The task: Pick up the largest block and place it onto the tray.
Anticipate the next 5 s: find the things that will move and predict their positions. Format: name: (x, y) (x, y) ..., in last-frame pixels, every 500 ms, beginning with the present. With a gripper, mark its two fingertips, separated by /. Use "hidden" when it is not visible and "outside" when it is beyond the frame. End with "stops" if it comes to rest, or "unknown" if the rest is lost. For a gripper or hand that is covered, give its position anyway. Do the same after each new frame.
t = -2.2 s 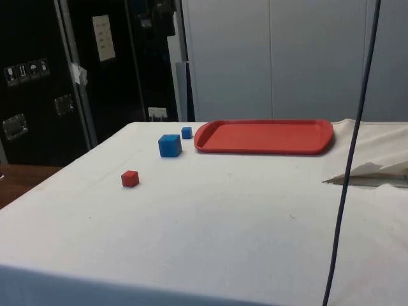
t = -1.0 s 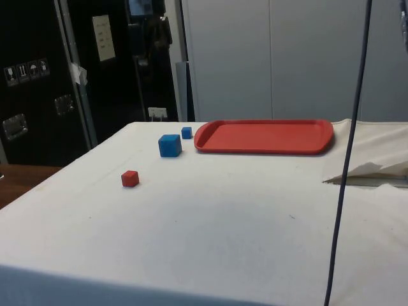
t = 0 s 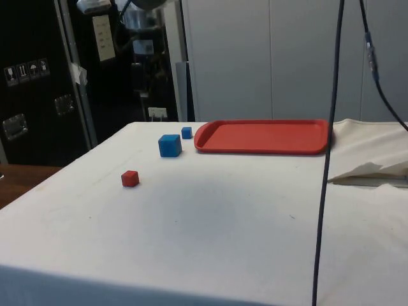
large blue block: (170, 145) (170, 145) (170, 145) (170, 145) (170, 145) (170, 145) (170, 145) (170, 145) (169, 145) (164, 128) (161, 115)
robot gripper: (145, 107)/(163, 97) (149, 113)/(165, 103) (152, 118)/(167, 108) (156, 124)/(170, 113) (158, 133)/(171, 120) (161, 140)/(174, 129) (164, 145)/(174, 135) (165, 150)/(174, 140) (164, 149)/(173, 140) (160, 132)/(168, 124) (157, 119)/(165, 111)

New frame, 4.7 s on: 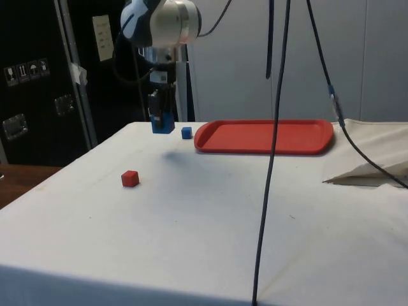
large blue block: (163, 122) (161, 110) (166, 102) (174, 92) (179, 91) (189, 90) (207, 90) (225, 90) (242, 90) (248, 90) (250, 100)
robot gripper: (158, 126)/(166, 119) (156, 113)/(164, 106) (162, 105)/(170, 98) (170, 96)/(177, 89) (176, 94)/(182, 87) (186, 94)/(192, 87) (204, 94)/(209, 87) (223, 94)/(227, 87) (240, 94)/(243, 87) (247, 94)/(250, 87) (249, 105)/(251, 97)

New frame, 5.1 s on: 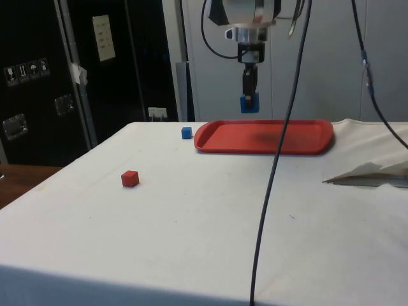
large blue block: (250, 103) (250, 116) (250, 125) stops
robot gripper: (249, 107)/(251, 99) (249, 120)/(252, 112) (249, 129)/(252, 120) (248, 129)/(252, 119) (247, 127)/(252, 117) (245, 120)/(250, 110) (242, 111)/(247, 102) (236, 100)/(242, 91) (231, 89)/(236, 81) (224, 82)/(229, 74) (214, 78)/(219, 69)

